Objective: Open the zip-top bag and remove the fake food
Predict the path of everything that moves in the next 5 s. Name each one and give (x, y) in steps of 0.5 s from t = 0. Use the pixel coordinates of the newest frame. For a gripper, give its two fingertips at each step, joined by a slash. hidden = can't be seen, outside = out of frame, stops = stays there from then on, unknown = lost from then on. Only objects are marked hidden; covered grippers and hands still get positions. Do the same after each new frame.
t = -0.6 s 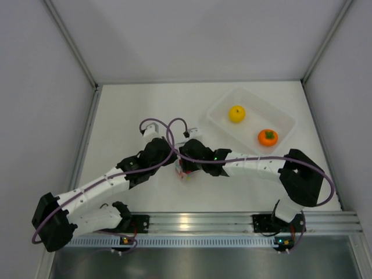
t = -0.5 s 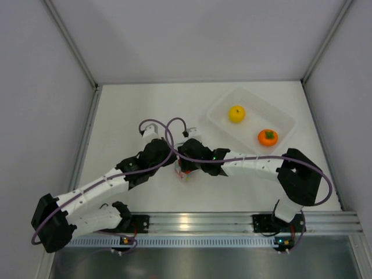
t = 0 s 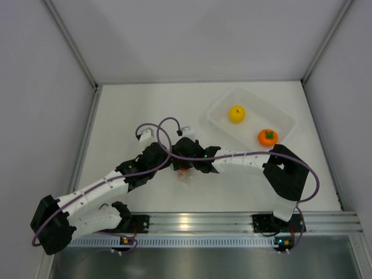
clear zip-top bag with blue seal: (187, 165) (187, 166) (188, 166) (190, 165) (192, 164) (191, 163) (187, 159) (166, 143) (144, 125) (141, 121) (145, 123)
red fake pomegranate: (184, 166) (184, 166) (184, 167) (187, 163) (191, 158) (232, 131) (249, 124) (250, 128) (247, 132) (245, 135) (245, 135)
robot's left gripper: (170, 156)/(170, 156) (169, 158)/(169, 158) (171, 159)/(171, 159) (173, 158)/(173, 158) (173, 158)/(173, 158) (173, 157)/(173, 157) (172, 156)/(172, 156) (158, 136)/(158, 136) (125, 115)/(125, 115) (129, 102)/(129, 102) (148, 109)/(155, 109)
robot's right gripper: (174, 164)/(188, 160) (174, 168)/(190, 163) (176, 168)/(191, 164) (180, 164)/(194, 159) (180, 154)/(195, 148) (222, 121)/(239, 121) (246, 121)/(261, 123) (243, 119)/(263, 122) (244, 118)/(265, 120) (254, 124)/(275, 124) (263, 129)/(285, 129)

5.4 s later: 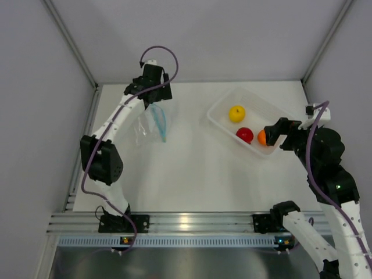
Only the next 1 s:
robot's left gripper: (146, 99)/(166, 96) (113, 119)/(135, 112) (84, 147)/(110, 141)
robot's right gripper: (266, 127)/(290, 128) (271, 126)/(296, 128) (279, 139)/(306, 141)

